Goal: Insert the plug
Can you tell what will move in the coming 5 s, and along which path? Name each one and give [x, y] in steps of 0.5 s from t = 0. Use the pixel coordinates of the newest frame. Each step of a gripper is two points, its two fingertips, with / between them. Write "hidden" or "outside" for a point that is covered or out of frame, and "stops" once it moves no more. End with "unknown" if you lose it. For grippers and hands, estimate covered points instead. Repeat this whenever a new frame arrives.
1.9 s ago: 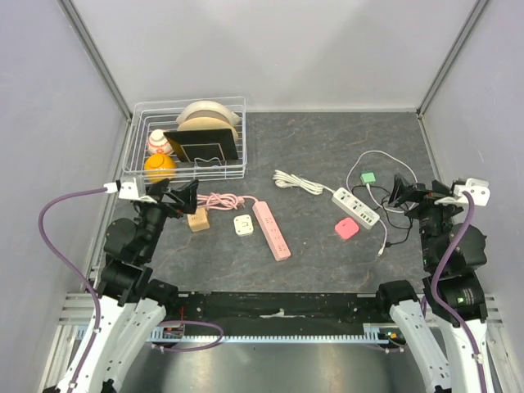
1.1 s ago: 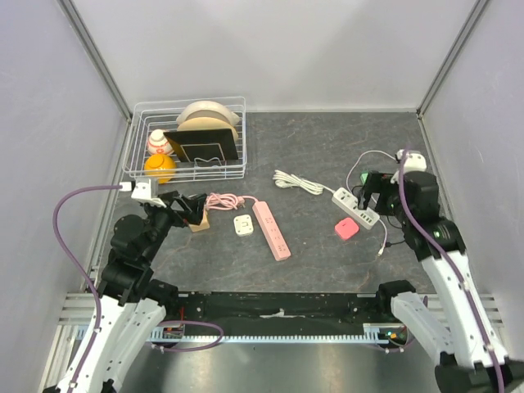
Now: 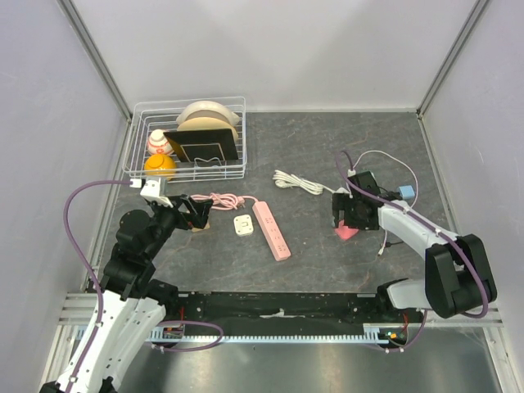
pink square plug adapter: [346, 228] [337, 227] [332, 227] hidden hidden [288, 209] [280, 213] [277, 214] [277, 214] [276, 215] [265, 205]
robot's left gripper: [186, 196]/[211, 199] [188, 196]/[212, 200] [188, 196]/[212, 200] [194, 198]/[218, 202] [221, 204]/[239, 207] [257, 210]/[269, 209] [270, 206]/[280, 203] [275, 204]/[281, 203] [274, 210]/[279, 209] [276, 213]/[278, 213] [268, 203]/[270, 203]
robot's right gripper: [334, 226]/[360, 227] [323, 230]/[348, 229] [322, 236]/[344, 232] [321, 234]/[340, 231] [311, 227]/[329, 220] [284, 223]/[301, 210] [278, 227]/[293, 213] [275, 229]/[290, 214] [274, 230]/[289, 215] [274, 232]/[288, 217] [272, 222]/[294, 204]

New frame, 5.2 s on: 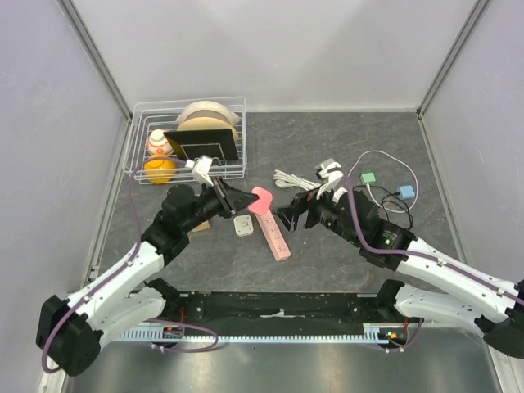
pink square plug adapter: [260, 201] [253, 190] [254, 187] [256, 188] [262, 191] [290, 192] [310, 205] [300, 214] [295, 224] [296, 234] hidden
robot's left gripper: [255, 196]/[257, 196] [247, 188]/[248, 187] [248, 184]/[248, 183] [252, 186]/[251, 185] [247, 188]/[251, 188] [243, 204]/[256, 201] [264, 226]/[274, 225] [265, 231]/[268, 231] [266, 234]/[267, 234] [272, 234]/[272, 234] [276, 233]/[277, 232]
robot's right gripper: [274, 208]/[296, 195] [260, 200]/[271, 195] [258, 194]/[262, 192] [257, 193]/[258, 192] [262, 194]/[263, 194] [290, 193]/[294, 193] [310, 207]/[314, 206] [302, 214]/[306, 213] [290, 223]/[294, 222] [295, 235]/[299, 233] [289, 245]/[293, 243]

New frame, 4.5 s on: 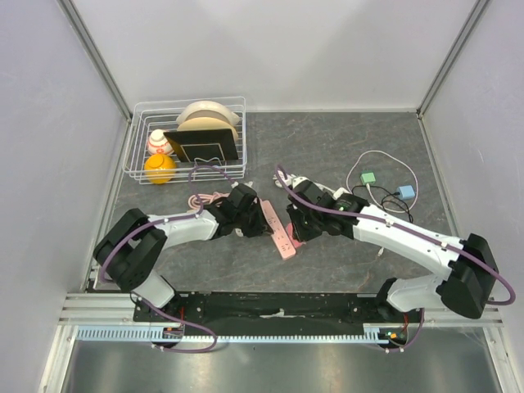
robot's left gripper: [272, 234]/[272, 233] [277, 233]/[277, 232] [278, 232]/[279, 232] [279, 231]/[279, 231] [279, 231]/[280, 231] [279, 231]/[280, 231] [279, 232]/[280, 231] [279, 232]/[280, 231] [279, 233]/[282, 231] [258, 218]/[277, 213] [233, 220]/[256, 219]
robot's right gripper: [295, 236]/[299, 234] [289, 245]/[293, 243] [292, 240]/[296, 238] [293, 242]/[297, 240] [293, 242]/[297, 241] [293, 242]/[297, 240] [292, 242]/[296, 240] [293, 243]/[297, 241] [288, 245]/[311, 234] [290, 226]/[319, 217] [296, 229]/[325, 221]

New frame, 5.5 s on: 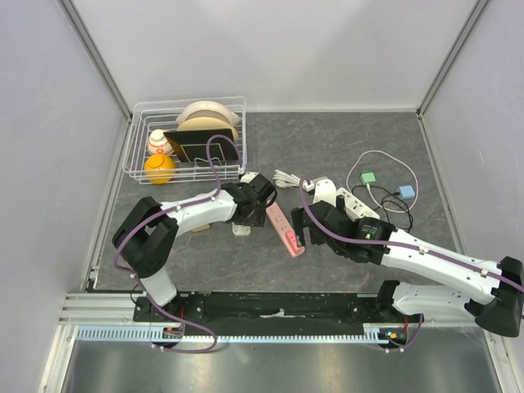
white square plug adapter: [242, 226] [241, 226] [240, 226] [238, 227] hidden hidden [234, 225] [237, 222] [241, 219] [259, 219] [274, 221]
robot's left gripper: [232, 221]/[255, 223] [218, 233]/[240, 238] [226, 216]/[250, 217] [230, 217]/[252, 220] [213, 232]/[236, 236] [212, 233]/[236, 231] [216, 239]/[230, 237] [221, 237]/[229, 236] [231, 235]/[231, 235] [251, 233]/[251, 233] [268, 232]/[268, 232]
robot's right gripper: [297, 230]/[325, 221] [294, 231]/[321, 222] [295, 235]/[322, 225] [296, 234]/[324, 224] [296, 235]/[323, 225] [295, 237]/[322, 226] [296, 237]/[323, 226] [296, 238]/[323, 227] [292, 240]/[318, 228] [286, 222]/[311, 218] [273, 217]/[289, 218]

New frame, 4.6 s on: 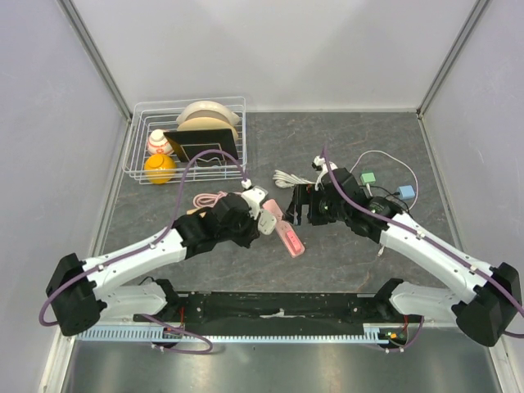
pink square plug adapter: [292, 240] [292, 240] [292, 240] [292, 240] [292, 240] [292, 240] [292, 240] [292, 240] [292, 240] [291, 241] [282, 253]
white square plug adapter: [266, 222] [277, 220] [277, 215] [278, 215] [290, 206] [287, 205] hidden hidden hidden [306, 206] [299, 203]
pink power strip: [283, 228] [283, 228] [283, 228] [283, 228] [283, 228] [283, 228] [283, 228] [283, 228] [283, 228] [282, 230] [270, 241]
robot's left gripper: [257, 233]/[257, 233] [270, 230]/[270, 230] [272, 229]/[272, 229] [274, 228]/[274, 228] [263, 221]/[274, 231] [218, 208]/[233, 206] [194, 199]/[216, 197] [229, 206]/[250, 205] [271, 192]/[290, 196] [262, 200]/[279, 205] [246, 217]/[261, 217]
robot's right gripper: [283, 217]/[307, 215] [272, 220]/[285, 221] [273, 223]/[276, 223] [275, 222]/[278, 223] [287, 208]/[291, 207] [290, 209]/[292, 206] [279, 224]/[279, 219] [291, 212]/[293, 207] [307, 212]/[310, 208] [306, 214]/[309, 210] [298, 210]/[301, 207]

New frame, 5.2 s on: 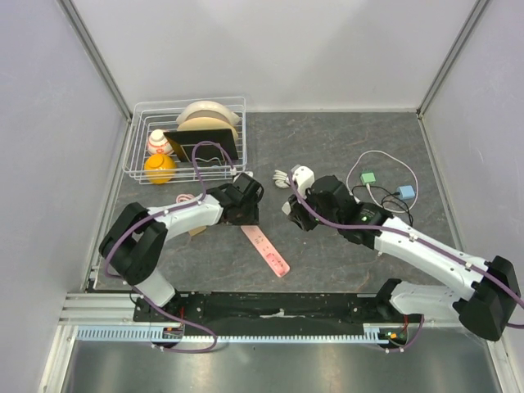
white square plug adapter: [289, 208] [279, 222] hidden hidden hidden hidden hidden hidden hidden hidden hidden
robot's left gripper: [244, 222]/[256, 222] [250, 219]/[262, 220] [235, 182]/[256, 180] [188, 175]/[214, 173] [189, 185]/[214, 184] [189, 185]/[213, 184] [189, 185]/[213, 184] [190, 186]/[213, 185] [198, 188]/[221, 187] [210, 190]/[231, 192] [212, 192]/[233, 194]
robot's right gripper: [289, 216]/[293, 213] [279, 236]/[280, 231] [268, 243]/[268, 238] [264, 247]/[263, 242] [261, 244]/[260, 240] [263, 245]/[262, 241] [264, 247]/[263, 242] [263, 247]/[261, 243] [264, 247]/[263, 242] [265, 247]/[264, 242] [273, 253]/[272, 245]

